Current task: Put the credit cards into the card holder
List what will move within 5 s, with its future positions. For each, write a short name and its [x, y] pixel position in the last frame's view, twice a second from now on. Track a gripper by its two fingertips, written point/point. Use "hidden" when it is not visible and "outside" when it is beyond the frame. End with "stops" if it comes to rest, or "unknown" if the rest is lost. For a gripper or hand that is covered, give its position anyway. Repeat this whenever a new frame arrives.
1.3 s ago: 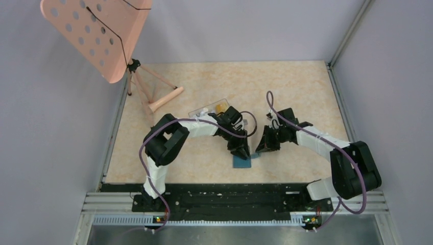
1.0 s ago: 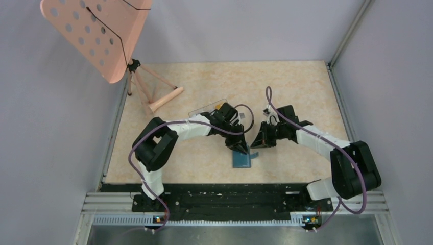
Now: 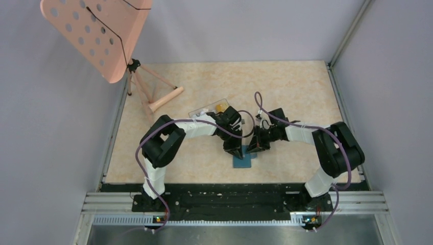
robot's right gripper: [246, 152]/[246, 152] [246, 151]/[246, 151] [249, 148]/[249, 148] [260, 148]/[260, 148] [255, 156]/[255, 156] [254, 156]/[254, 156] [254, 156]/[254, 156] [253, 155]/[253, 155] [252, 150]/[252, 150] [248, 155]/[248, 155] [246, 156]/[246, 156]

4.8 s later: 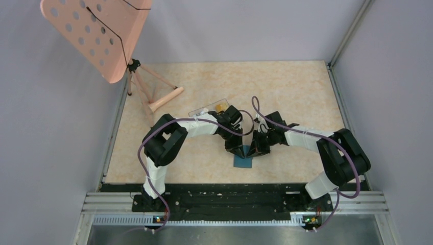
robot's left gripper: [244, 157]/[244, 157] [243, 158]/[243, 158] [246, 155]/[246, 155] [246, 153]/[246, 153] [244, 155]/[244, 155] [242, 157]/[242, 157] [240, 157]/[246, 155] [226, 136]/[236, 129] [174, 116]/[187, 109] [153, 131]/[171, 129] [151, 120]/[169, 118]
robot's right gripper: [247, 156]/[247, 156] [246, 157]/[246, 157] [244, 151]/[244, 151] [246, 150]/[246, 150] [247, 153]/[247, 153] [246, 154]/[246, 154] [246, 153]/[246, 153] [253, 127]/[266, 131] [277, 118]/[293, 124] [295, 135]/[314, 140] [294, 124]/[313, 128]

